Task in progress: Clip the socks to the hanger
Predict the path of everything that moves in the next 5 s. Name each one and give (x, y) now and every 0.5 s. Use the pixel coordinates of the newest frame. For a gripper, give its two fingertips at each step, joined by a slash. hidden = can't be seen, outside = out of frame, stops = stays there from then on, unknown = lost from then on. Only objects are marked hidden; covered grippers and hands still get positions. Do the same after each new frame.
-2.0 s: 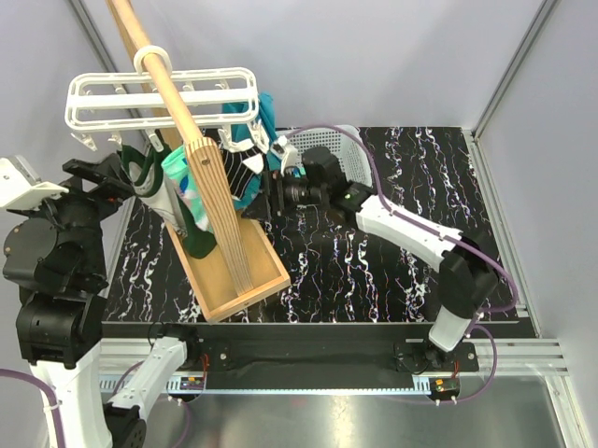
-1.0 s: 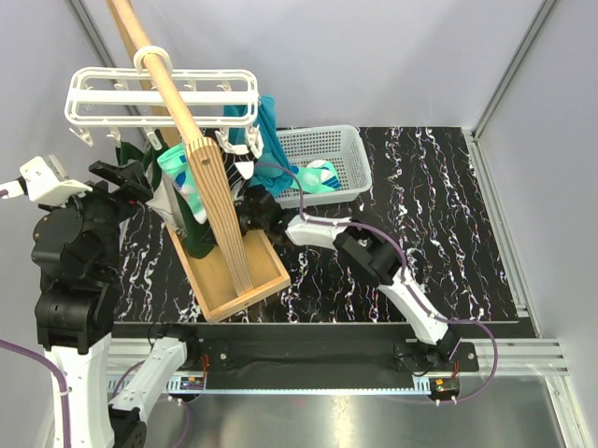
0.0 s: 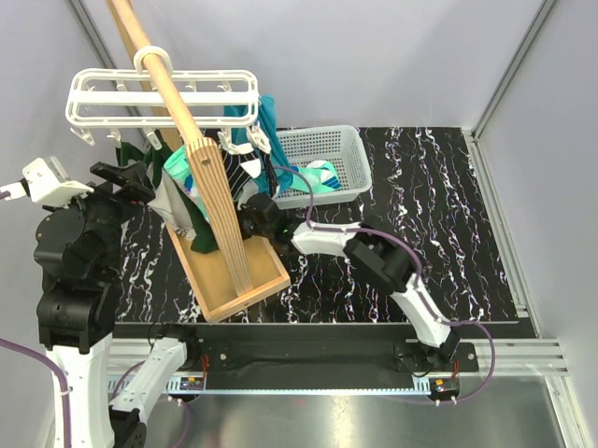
white and dark green garment: (175, 196) (190, 190) (205, 186) (209, 186) (208, 187) (207, 190) (203, 192) (200, 192) (201, 192) (202, 193) (239, 187)
teal cloth: (261, 146) (253, 142) (225, 127) (213, 123) (215, 123) (217, 123) (217, 123) (217, 123) (217, 123) (217, 123) (206, 114)
mint green patterned sock: (190, 180) (224, 171) (232, 141) (230, 131) (227, 132) (232, 139) (232, 139) (230, 139) (226, 138) (227, 137) (229, 123)
black and white striped sock: (250, 169) (305, 141) (291, 104) (272, 99) (268, 109) (253, 114) (243, 113) (239, 113) (238, 113) (240, 114) (238, 102)
robot's left gripper: (110, 182)/(140, 162) (86, 194)/(114, 171) (65, 198)/(94, 171) (63, 199)/(90, 173) (92, 183)/(129, 163) (103, 182)/(140, 165) (103, 181)/(139, 166) (108, 181)/(143, 167) (108, 181)/(144, 167) (109, 180)/(144, 166) (102, 182)/(135, 169)
robot's right gripper: (221, 230)/(221, 230) (264, 192)/(264, 192) (280, 135)/(280, 135) (257, 140)/(257, 140) (248, 143)/(248, 143) (260, 167)/(272, 172) (270, 197)/(290, 195) (230, 229)/(246, 221) (196, 221)/(213, 211) (219, 221)/(219, 221) (274, 166)/(274, 166)

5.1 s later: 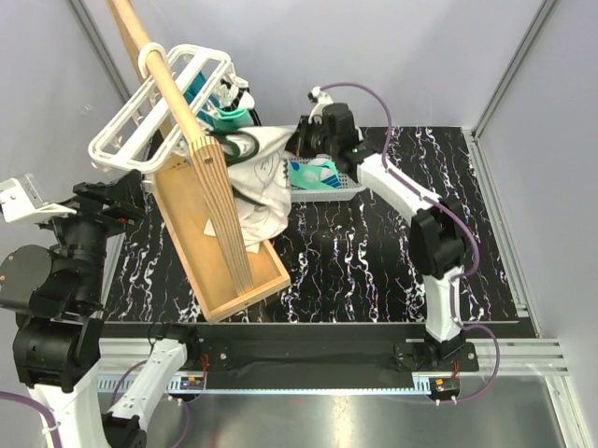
white plastic clip hanger: (162, 109) (184, 104) (182, 105) stops
teal cloth: (202, 110) (165, 167) (163, 179) stops
mint green patterned sock: (229, 118) (213, 111) (212, 110) stops
black and white striped sock: (237, 98) (160, 112) (157, 112) stops
robot's left gripper: (104, 182)/(136, 169) (124, 178)/(153, 168) (142, 176)/(169, 168) (156, 172)/(179, 166) (190, 172)/(203, 167) (196, 169)/(207, 164) (189, 169)/(201, 164) (188, 168)/(200, 164) (193, 164)/(205, 160) (213, 151)/(224, 150) (214, 146)/(228, 149)
robot's right gripper: (284, 148)/(284, 148) (284, 146)/(284, 146) (284, 159)/(300, 161) (300, 149)/(314, 147) (290, 131)/(292, 125) (263, 153)/(260, 143) (241, 159)/(237, 149) (233, 159)/(230, 152) (232, 157)/(231, 156) (234, 161)/(233, 160) (235, 160)/(235, 160)

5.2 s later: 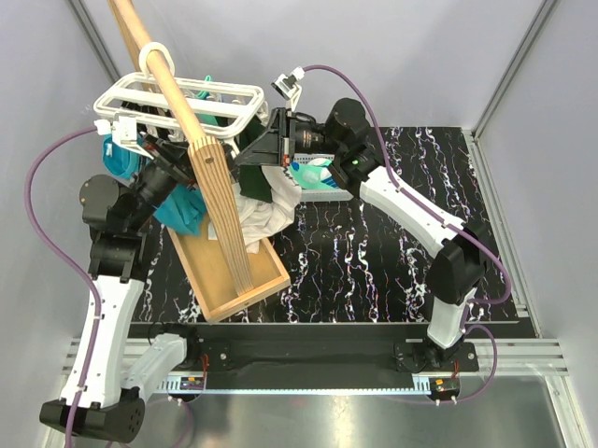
mint green patterned sock: (310, 175) (310, 175) (310, 175) (310, 175) (310, 175) (310, 175) (310, 175) (312, 174) (319, 168) (328, 161) (324, 171)
robot's left gripper: (215, 140)/(228, 143) (227, 139)/(237, 138) (236, 136)/(241, 136) (234, 135)/(239, 134) (233, 134)/(236, 133) (224, 134)/(227, 133) (223, 137)/(226, 136) (221, 140)/(225, 139) stops
robot's right gripper: (235, 160)/(235, 159) (235, 157)/(235, 157) (235, 157)/(235, 157) (235, 158)/(235, 157) (235, 161)/(235, 158) (284, 142)/(295, 139) (299, 138)/(319, 137) (309, 181)/(329, 176) (328, 171)/(328, 171) (351, 158)/(351, 158) (332, 149)/(343, 146)

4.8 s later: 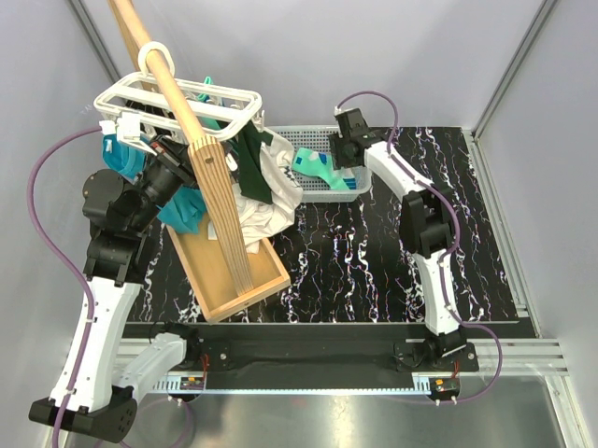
mint green patterned sock: (324, 169) (323, 173) (325, 169) (329, 162) (329, 161) (303, 193) (281, 214) (274, 214) (268, 214) (264, 215) (259, 216)
robot's right gripper: (339, 166)/(356, 163) (313, 150)/(321, 147) (299, 174)/(306, 170) (310, 159)/(310, 159) (329, 154)/(329, 154) (299, 201)/(299, 201) (266, 184)/(266, 184) (255, 179)/(255, 179) (249, 184)/(249, 184) (245, 181)/(245, 181) (239, 182)/(239, 182)

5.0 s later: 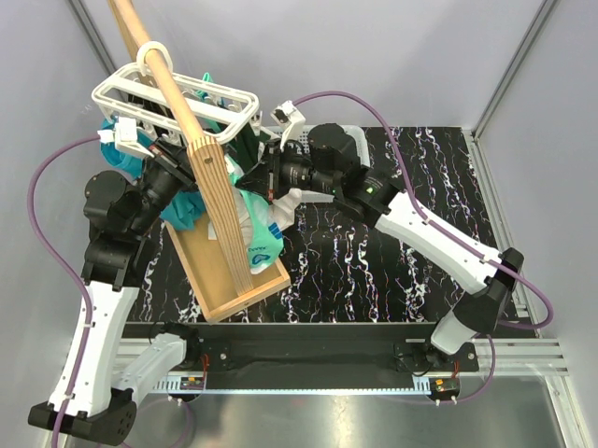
mint green patterned sock: (259, 217) (257, 215) (259, 207) (258, 204) (256, 204) (251, 203) (238, 202) (233, 196) (243, 206) (230, 194) (242, 203)
robot's left gripper: (220, 148)/(223, 146) (215, 151)/(219, 149) (215, 149)/(219, 147) (220, 146)/(223, 144) (221, 146)/(226, 143) (193, 164)/(212, 151) (134, 201)/(160, 186) (147, 237)/(176, 223) (178, 250)/(203, 234) (207, 255)/(221, 240) (217, 250)/(226, 236)
robot's right gripper: (239, 182)/(239, 182) (240, 181)/(240, 181) (244, 179)/(244, 179) (245, 173)/(245, 173) (244, 175)/(244, 175) (236, 176)/(236, 176) (215, 173)/(218, 172) (233, 194)/(256, 184) (300, 242)/(330, 232) (343, 259)/(370, 259) (363, 251)/(380, 258)

